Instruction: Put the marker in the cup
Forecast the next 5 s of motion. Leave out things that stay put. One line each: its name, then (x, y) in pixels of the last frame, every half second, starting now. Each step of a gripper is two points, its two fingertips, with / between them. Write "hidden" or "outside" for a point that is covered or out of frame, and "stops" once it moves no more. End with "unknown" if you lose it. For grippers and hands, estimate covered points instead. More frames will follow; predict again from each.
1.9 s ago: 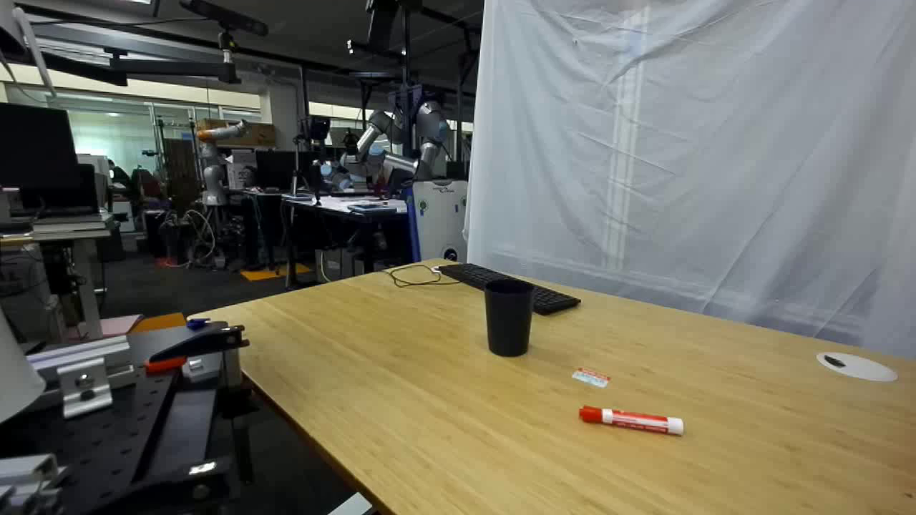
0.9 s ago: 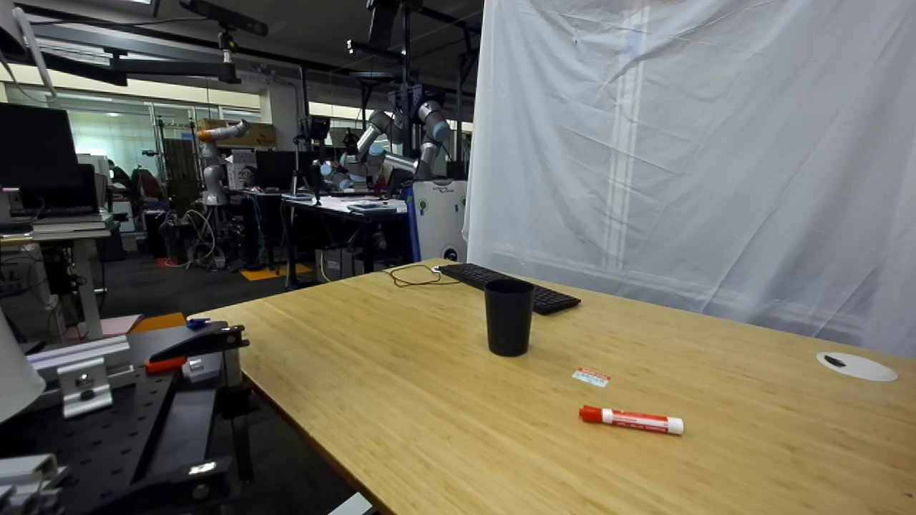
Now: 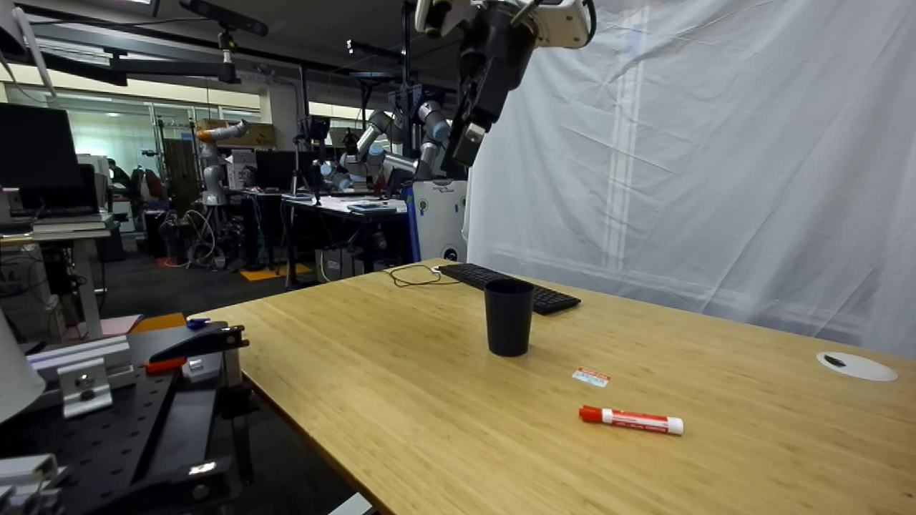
red and white marker: (631, 421) (631, 421) (631, 421) (631, 421) (631, 421) (631, 421) (631, 421) (631, 420) (628, 411) (629, 406) (632, 350)
gripper: (466, 167)/(450, 173) (484, 244)/(486, 240) (537, 288)/(535, 274) (609, 348)/(600, 326) (635, 394)/(622, 366) (645, 420)/(630, 388) (654, 432)/(637, 400) (656, 440)/(639, 407) (649, 423)/(641, 407) (648, 421)/(645, 414) (664, 371)/(660, 365)

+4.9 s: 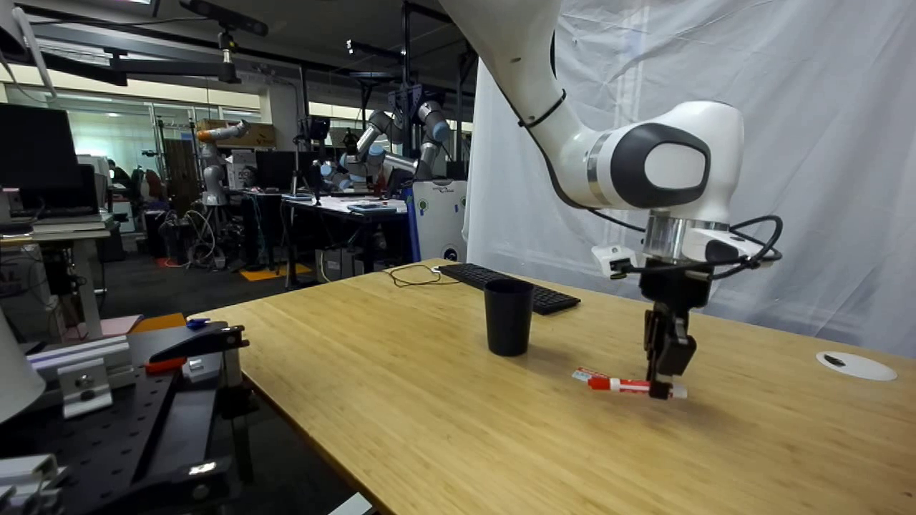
red and white marker: (637, 388) (617, 247) (599, 216) (581, 192) (564, 169) (562, 172) (545, 179) (522, 191) (513, 197) stops
gripper: (657, 402)/(653, 396) (642, 256)/(638, 254) (577, 163)/(576, 166) (567, 137)/(567, 143) (581, 162)/(581, 167) (585, 178)/(587, 183) (557, 167)/(560, 171) (536, 189)/(540, 193) (522, 188)/(526, 192) stops

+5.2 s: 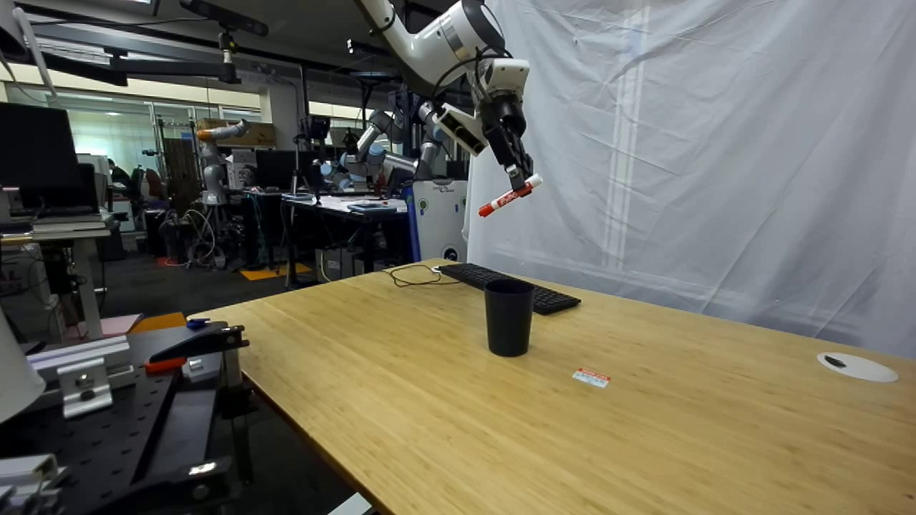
red and white marker: (511, 195) (506, 203) (491, 217) (491, 225) (503, 233) (519, 241) (532, 250) (531, 259) (526, 278) (516, 306) (511, 320)
gripper: (522, 190)/(527, 194) (518, 198)/(523, 202) (503, 210)/(508, 216) (502, 213)/(506, 219) (523, 223)/(527, 229) (541, 220)/(544, 226) (543, 240)/(546, 245) (542, 251)/(545, 255) (544, 256)/(547, 260) (545, 263)/(547, 267) (540, 256)/(548, 270)

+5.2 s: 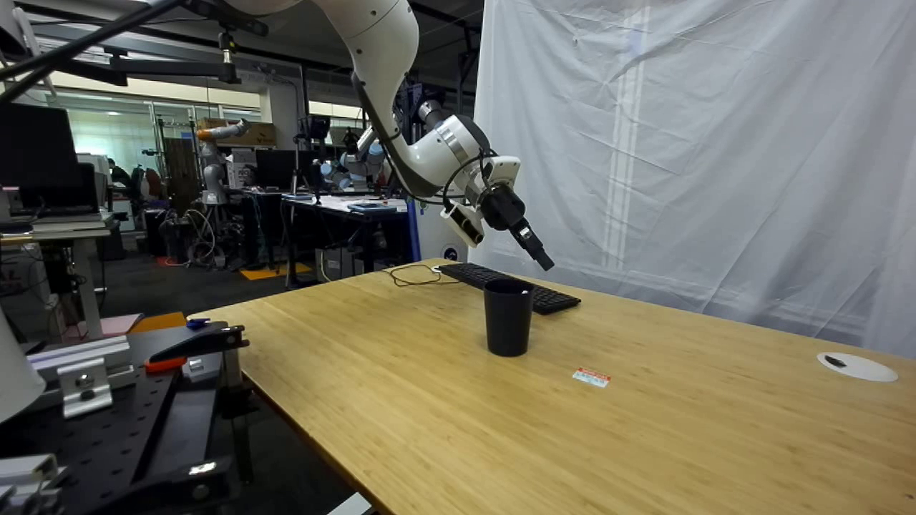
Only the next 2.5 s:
gripper: (539, 250)/(548, 267) (540, 194)/(547, 213) (515, 162)/(519, 177) (508, 170)/(497, 181) (494, 185)/(465, 192) (487, 193)/(451, 194)

